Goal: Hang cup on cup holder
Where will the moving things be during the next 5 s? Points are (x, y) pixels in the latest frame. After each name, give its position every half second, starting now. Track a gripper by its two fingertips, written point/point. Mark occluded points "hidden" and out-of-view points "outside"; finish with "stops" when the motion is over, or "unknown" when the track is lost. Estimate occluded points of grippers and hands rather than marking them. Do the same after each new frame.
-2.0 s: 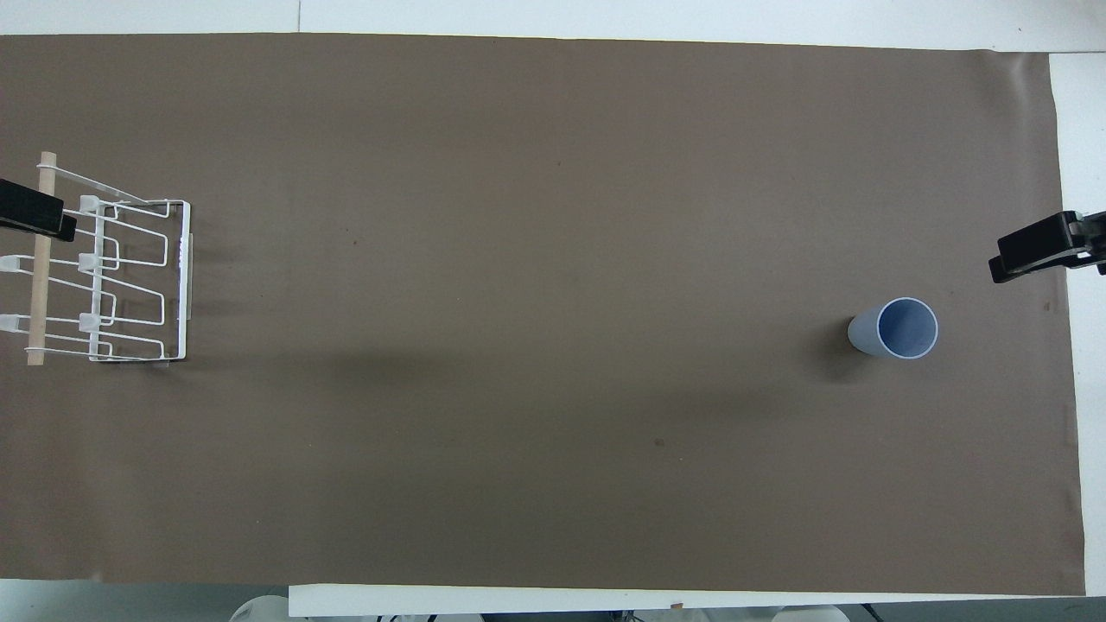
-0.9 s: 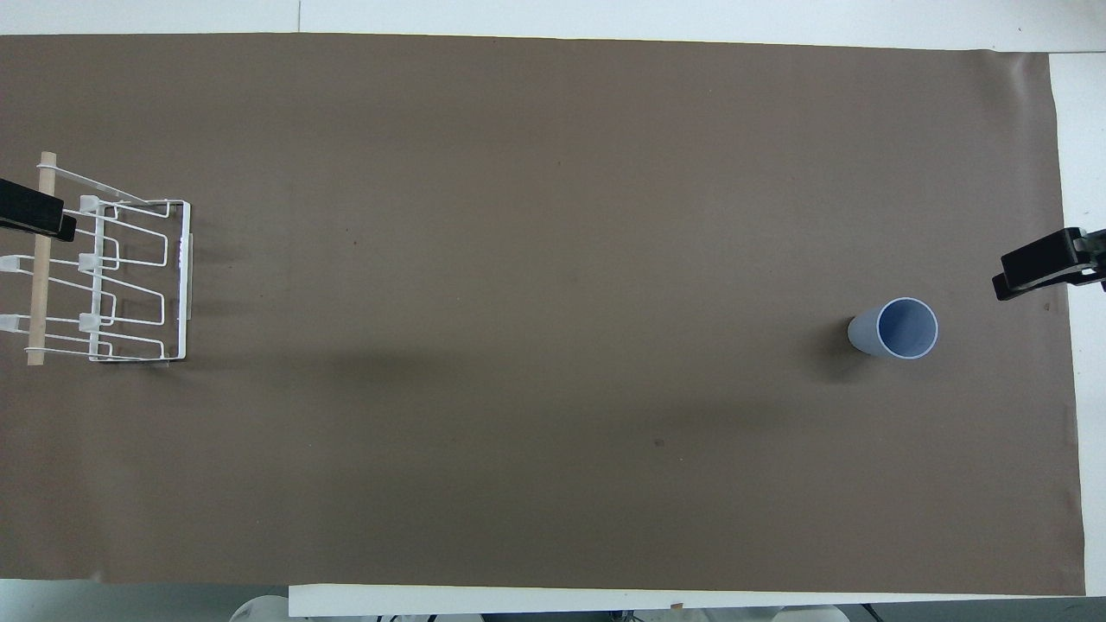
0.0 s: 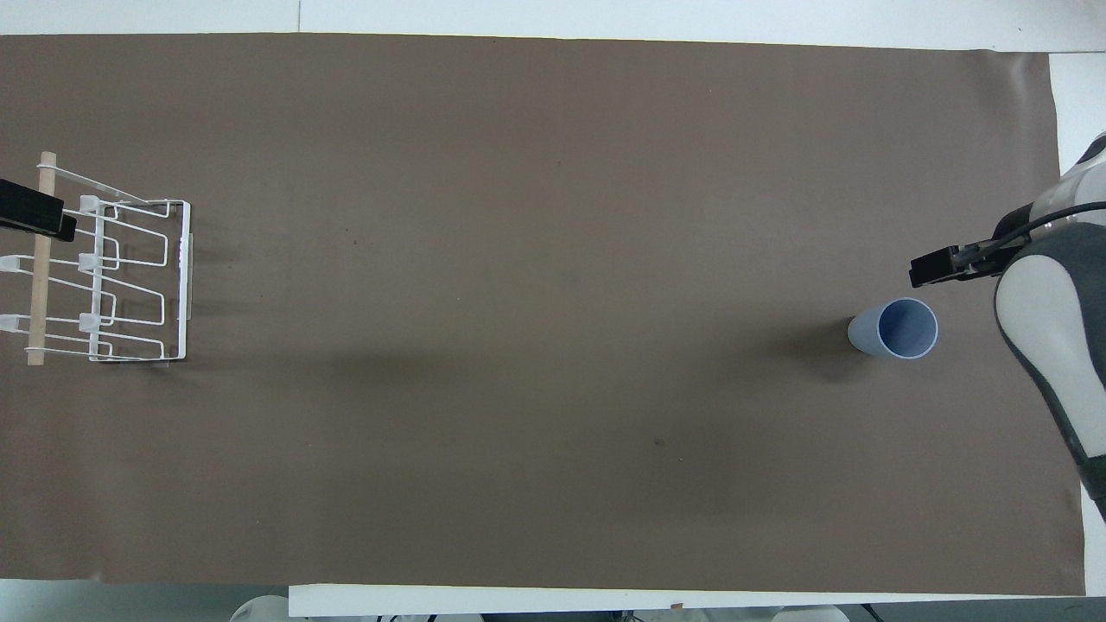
blue plastic cup: (893, 328) (893, 328) (893, 328) (894, 330) (896, 335) (892, 335) (748, 318) (567, 301) (438, 316) (418, 328) (416, 324)
robot's left gripper: (61, 228)/outside (61, 228)/outside (61, 228)/outside (61, 228)/outside (61, 228)/outside (63, 232)/outside (144, 257)/(50, 295) (266, 253)/(225, 343) (385, 279)/(362, 377) (425, 281)/(404, 372) (433, 286)/(415, 361)
robot's right gripper: (988, 268)/(915, 279) (971, 287)/(907, 302) (959, 299)/(899, 318) (951, 314)/(901, 331) (926, 330)/(916, 334) (920, 330)/(916, 332) (774, 316)/(771, 317) (593, 317)/(591, 316) (454, 341)/(451, 339) (443, 355)/(440, 353) (446, 349)/(443, 347)

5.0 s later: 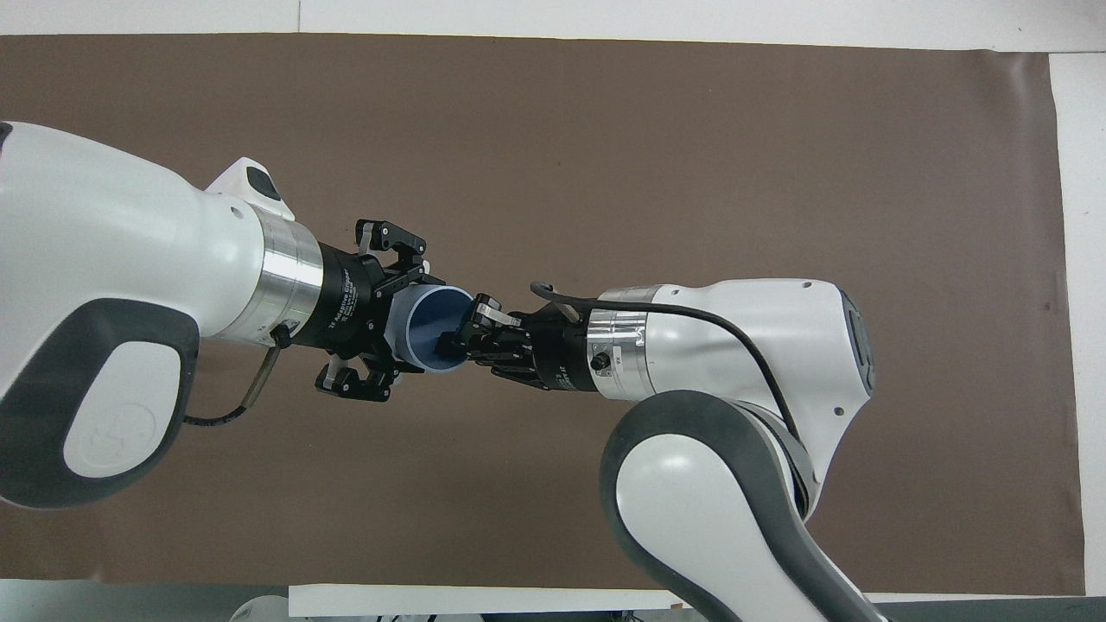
blue plastic cup: (417, 325) (410, 322) (296, 287) (142, 230) (60, 183) (55, 182) (47, 192) (87, 199) (128, 214) stops
robot's left gripper: (433, 286)/(415, 361) (430, 285)/(411, 360) (309, 251)/(281, 319) (141, 191)/(101, 250) (90, 171)/(61, 228) (61, 162)/(43, 223) (51, 170)/(38, 230) (91, 159)/(71, 226) (78, 149)/(59, 221) (20, 189)/outside (89, 222)/outside
robot's right gripper: (446, 349)/(443, 347) (448, 352)/(435, 342) (524, 309)/(478, 259) (682, 246)/(636, 202) (913, 247)/(846, 233) (1032, 251)/(940, 249) (1056, 274)/(951, 283) (1042, 279)/(947, 285) (1045, 279)/(950, 285) (1045, 279)/(951, 285) (1079, 279)/(985, 285)

